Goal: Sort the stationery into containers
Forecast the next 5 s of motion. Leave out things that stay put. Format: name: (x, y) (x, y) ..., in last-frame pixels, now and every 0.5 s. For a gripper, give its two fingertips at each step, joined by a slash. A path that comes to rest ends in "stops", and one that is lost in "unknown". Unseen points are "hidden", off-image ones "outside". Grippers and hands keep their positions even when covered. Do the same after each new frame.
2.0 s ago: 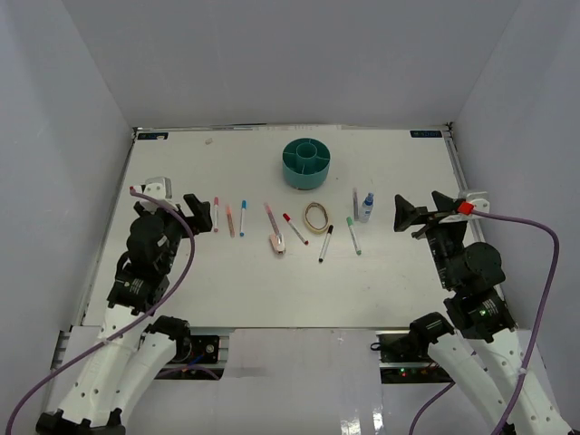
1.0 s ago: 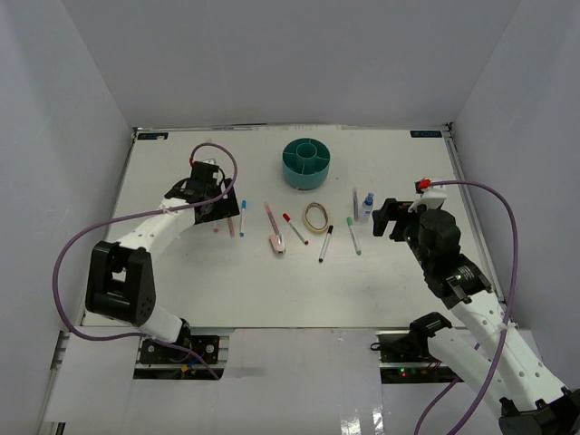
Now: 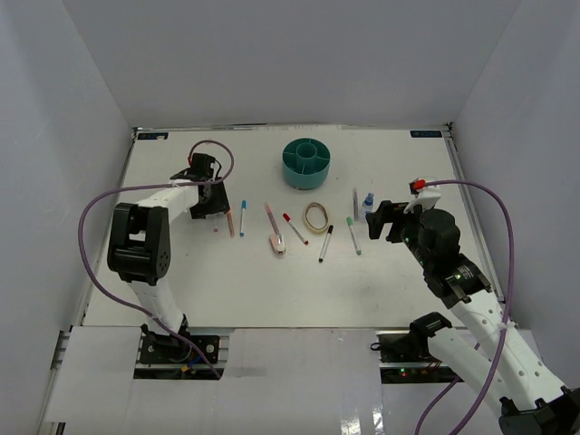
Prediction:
pink-capped marker: (216, 214) (213, 214) (214, 206) (267, 194) (287, 198) (288, 201) (297, 196) (333, 151) (333, 141) (328, 137) (327, 150)
robot's left gripper: (205, 216)/(224, 212) (209, 216)/(218, 214) (214, 212)/(216, 212) (263, 195)/(265, 196) (287, 202)/(289, 205) (289, 206)/(290, 208) (282, 198)/(294, 213) (237, 193)/(264, 197) (218, 196)/(246, 195) (219, 196)/(247, 196) (221, 201)/(248, 200)
robot's right gripper: (367, 214)/(396, 212) (367, 214)/(396, 211) (359, 219)/(387, 214) (330, 212)/(351, 200) (298, 193)/(314, 182) (286, 195)/(293, 190) (291, 191)/(293, 190) (332, 142)/(335, 141) (336, 132)/(339, 132) (328, 125)/(331, 125) (321, 141)/(331, 140)

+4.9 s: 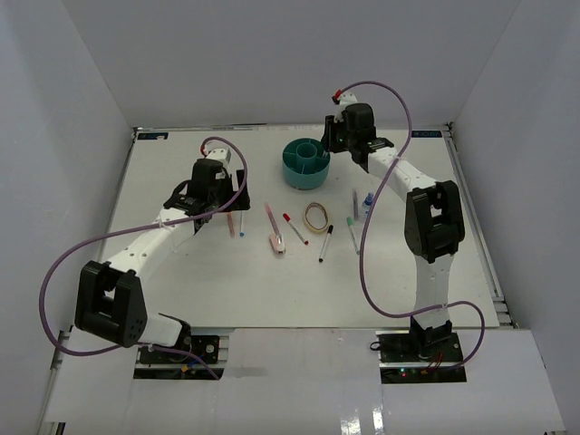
blue-capped marker: (243, 218) (243, 218) (243, 218) (243, 218) (246, 218) (260, 215) (287, 208) (300, 203) (303, 198) (329, 139) (331, 135)
robot's left gripper: (221, 200)/(248, 199) (224, 205)/(251, 203) (235, 217)/(256, 216) (238, 217)/(253, 216) (245, 216)/(249, 216) (264, 209)/(266, 210) (296, 203)/(298, 205) (305, 199)/(307, 201) (291, 190)/(311, 204) (237, 183)/(265, 184) (227, 195)/(253, 192)
robot's right gripper: (323, 141)/(329, 139) (326, 148)/(347, 144) (345, 177)/(370, 172) (345, 193)/(369, 187) (346, 196)/(371, 190) (336, 200)/(357, 191) (313, 186)/(327, 178) (299, 188)/(307, 185) (303, 185)/(305, 184) (329, 121)/(332, 121) (332, 125)/(335, 125)

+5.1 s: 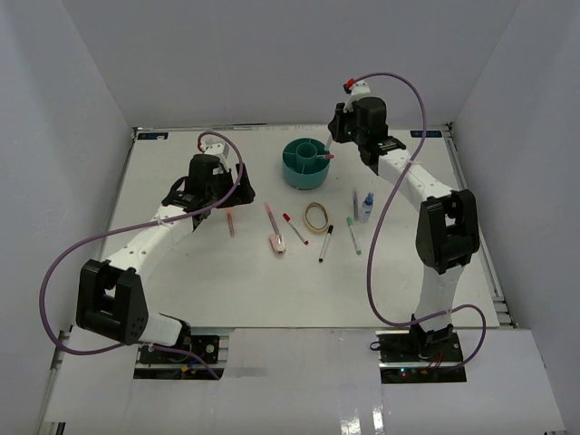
blue-capped marker: (331, 136) (324, 136) (320, 153) stops
red-capped marker: (295, 229) (295, 229) (295, 229) (295, 229) (295, 229) (295, 229) (295, 230) (293, 232) (297, 223) (307, 204) (309, 204)
robot's left gripper: (226, 196)/(253, 193) (228, 200)/(254, 197) (230, 202)/(256, 198) (252, 201)/(278, 195) (277, 210)/(300, 201) (280, 224)/(296, 218) (283, 229)/(297, 223) (290, 230)/(295, 229) (293, 225)/(296, 224) (305, 208)/(307, 209) (311, 203)/(313, 205)
robot's right gripper: (330, 125)/(332, 125) (323, 124)/(325, 123) (318, 138)/(328, 135) (338, 145)/(366, 140) (358, 191)/(386, 188) (356, 195)/(384, 191) (356, 195)/(384, 191) (355, 196)/(383, 192) (345, 202)/(371, 195) (322, 190)/(343, 180) (309, 196)/(321, 192)

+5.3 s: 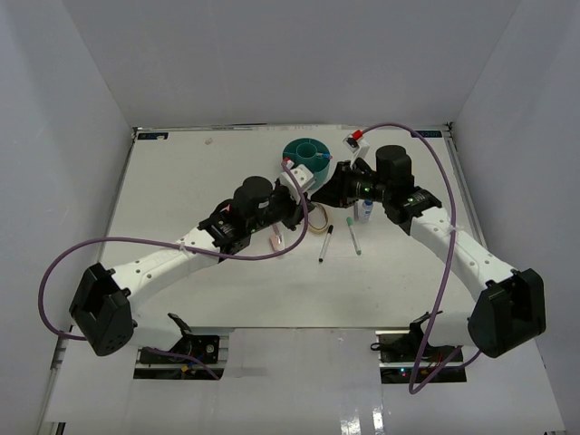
red-capped marker: (310, 205) (323, 177) (325, 152) (323, 141) (320, 151) stops
black-capped marker: (325, 244) (325, 244) (325, 244) (325, 244) (325, 244) (325, 244) (325, 244) (324, 242) (323, 230) (323, 221) (324, 218)
robot's left gripper: (313, 203)/(315, 206) (283, 198)/(308, 213) (241, 195)/(268, 199) (242, 197)/(269, 202) (246, 200)/(273, 205) (293, 222)/(320, 227) (315, 240)/(336, 246) (322, 244)/(326, 245) (319, 246)/(321, 246) (323, 227)/(324, 228) (326, 215)/(328, 216)
robot's right gripper: (312, 196)/(314, 195) (325, 169)/(327, 168) (327, 130)/(330, 130) (322, 133)/(325, 133) (317, 138)/(340, 133) (358, 159)/(388, 156) (359, 196)/(387, 194) (363, 198)/(391, 196) (357, 199)/(384, 195) (335, 195)/(360, 189) (325, 202)/(337, 200)

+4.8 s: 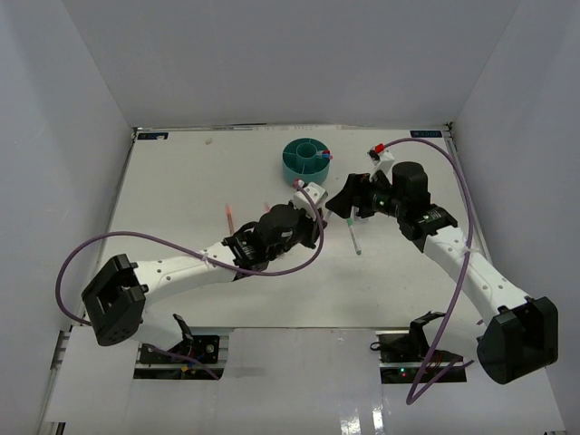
black-capped marker: (324, 218) (324, 217) (334, 194) (327, 142) (322, 133) (321, 140) (322, 150) stops
robot's left gripper: (325, 221)/(326, 222) (327, 215)/(328, 217) (300, 202)/(327, 214) (219, 179)/(247, 177) (209, 187)/(237, 183) (210, 188)/(237, 184) (210, 188)/(238, 185) (211, 188)/(239, 185) (212, 189)/(239, 185) stops
robot's right gripper: (326, 203)/(345, 200) (326, 202)/(330, 201) (333, 186)/(335, 186) (329, 122)/(332, 121) (320, 124)/(323, 123) (320, 128)/(323, 127) (320, 131)/(339, 127) (337, 178)/(354, 175) (339, 222)/(352, 218) (343, 227)/(353, 224) (346, 225)/(348, 225)

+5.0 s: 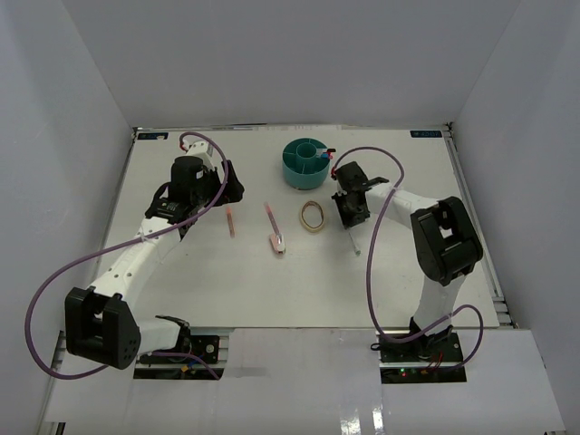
green-capped marker: (352, 237) (336, 171) (321, 120) (319, 121) (317, 128) (316, 136) stops
robot's left gripper: (215, 191)/(242, 188) (216, 192)/(243, 188) (216, 192)/(243, 188) (217, 194)/(244, 190) (218, 196)/(244, 193) (219, 196)/(245, 193) (220, 197)/(246, 193) (219, 199)/(245, 194) (215, 222)/(241, 214) (219, 224)/(239, 218) (229, 222)/(233, 221)
robot's right gripper: (346, 225)/(348, 225) (333, 156)/(335, 156) (321, 103)/(323, 102) (321, 108)/(323, 108) (318, 116)/(320, 115) (315, 131)/(319, 130) (316, 138)/(325, 136) (322, 128)/(349, 122) (340, 186)/(368, 180) (341, 200)/(368, 195) (338, 204)/(364, 197)

